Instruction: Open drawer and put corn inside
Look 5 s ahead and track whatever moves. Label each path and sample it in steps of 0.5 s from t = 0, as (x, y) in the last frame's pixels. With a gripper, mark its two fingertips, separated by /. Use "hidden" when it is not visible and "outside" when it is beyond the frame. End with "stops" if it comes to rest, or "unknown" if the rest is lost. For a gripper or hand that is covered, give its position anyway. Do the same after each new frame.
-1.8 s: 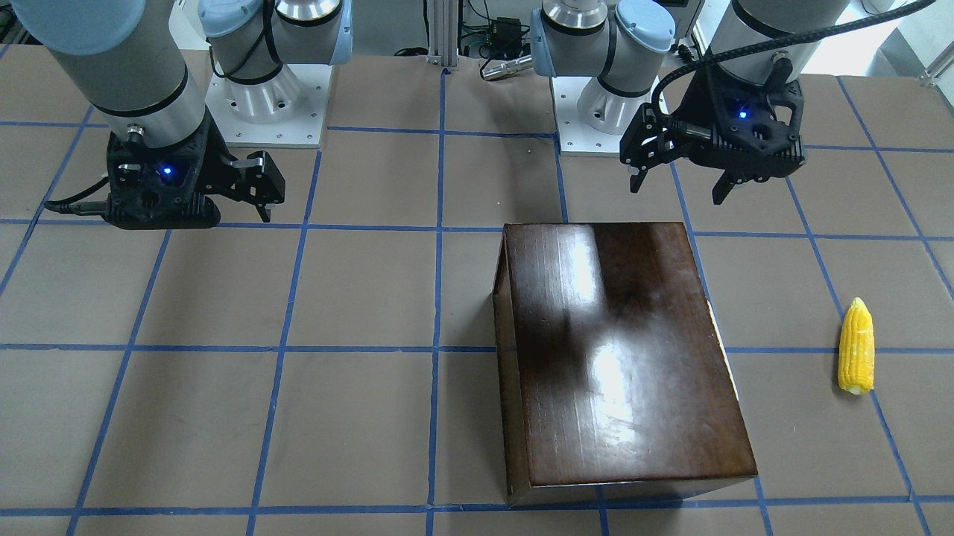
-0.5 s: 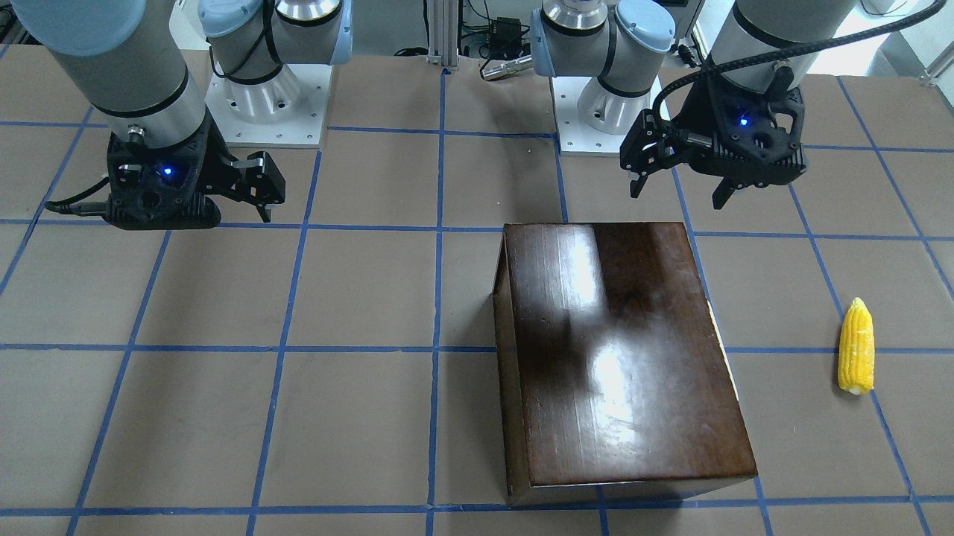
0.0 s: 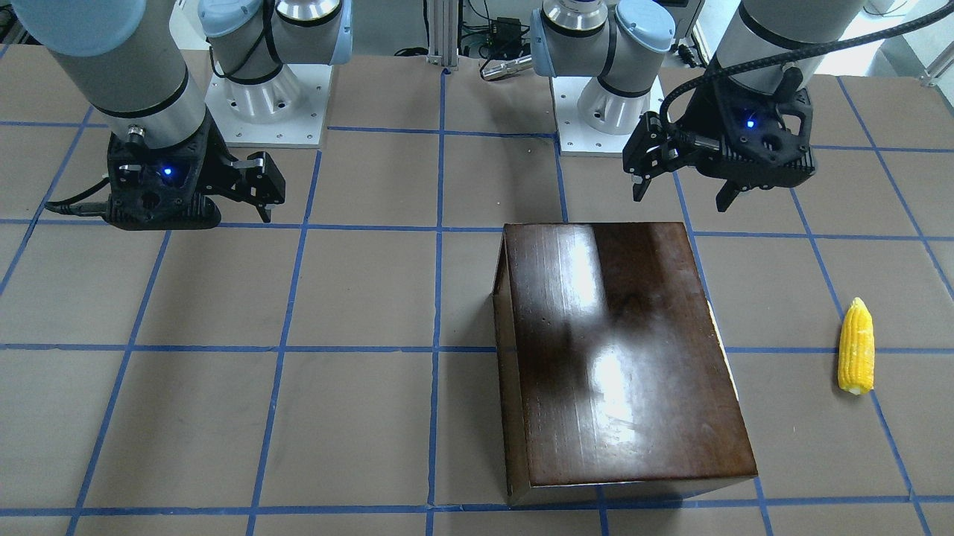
robot's left gripper: (713, 208)/(637, 198) (726, 215)/(649, 206) (788, 250)/(717, 242) (815, 284)/(756, 273) (798, 313)/(747, 298) (774, 331)/(728, 314) (763, 337)/(719, 323) (759, 342)/(716, 332) (757, 349)/(714, 340) (754, 352)/(712, 343) (746, 351)/(704, 343)

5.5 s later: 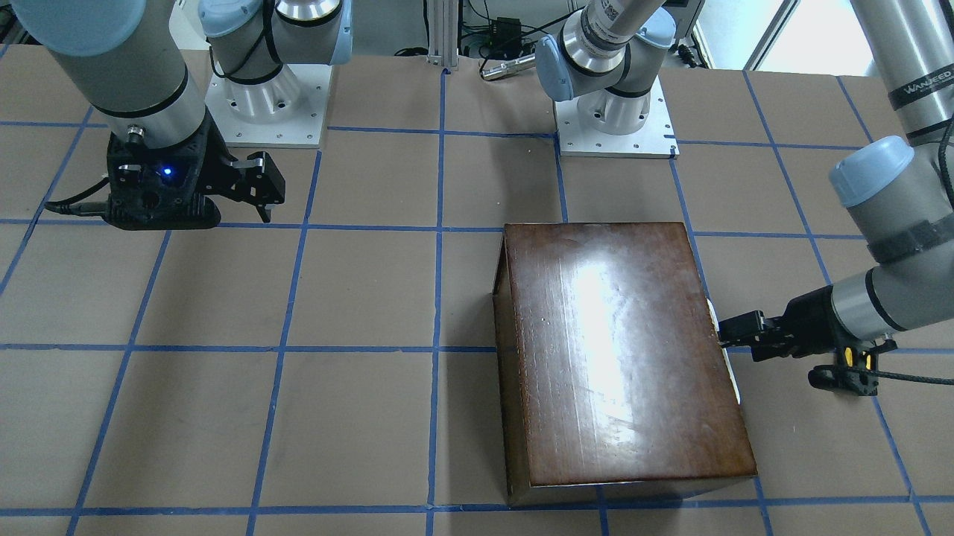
wooden drawer with white handle: (630, 353) (635, 353) (640, 353) (651, 353) (664, 353) (677, 353) (690, 353) (701, 353) stops
robot's left gripper: (749, 355)/(707, 346) (755, 359)/(712, 350) (760, 357)/(716, 348) (769, 354)/(724, 346) (783, 351)/(739, 345) (797, 350)/(753, 344) (809, 348)/(765, 343) (822, 344)/(778, 340) (838, 343)/(793, 340) (894, 337)/(841, 331) (927, 353)/(869, 338)

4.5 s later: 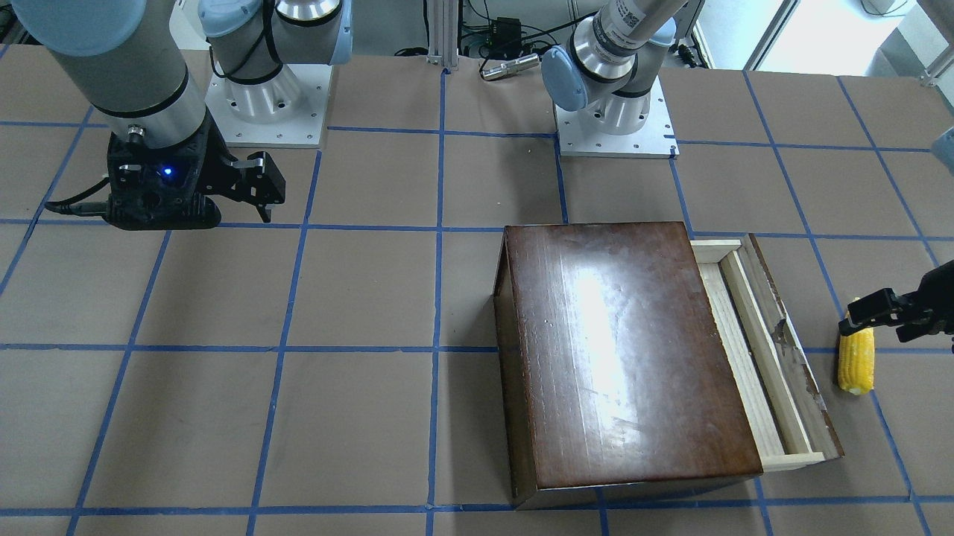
yellow corn cob: (856, 347) (856, 347) (856, 347) (856, 347) (868, 346) (881, 345) (894, 344) (918, 313) (867, 303) (808, 309) (787, 315)
robot's left gripper: (895, 337)/(842, 331) (927, 354)/(869, 338) (901, 366)/(850, 345) (882, 358)/(835, 338) (871, 356)/(838, 343) (867, 355)/(846, 347) (895, 349)/(872, 343) (939, 314)/(918, 311) (864, 304)/(842, 304) (783, 316)/(763, 318) (759, 323)/(740, 325)

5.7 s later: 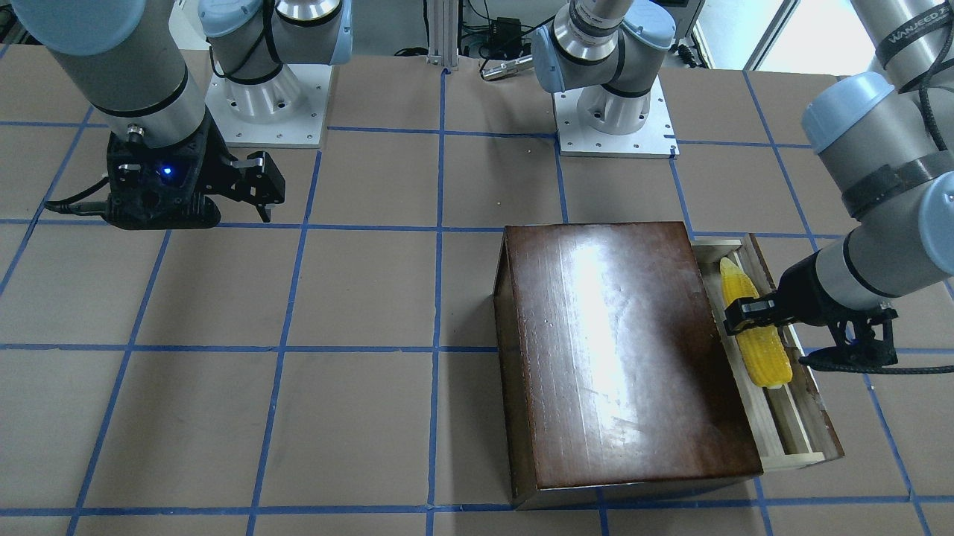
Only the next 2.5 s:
robot's left gripper: (762, 324)/(724, 329) (782, 318)/(724, 325) (786, 295)/(724, 300) (730, 239)/(658, 239) (688, 208)/(613, 203) (686, 199)/(612, 194)

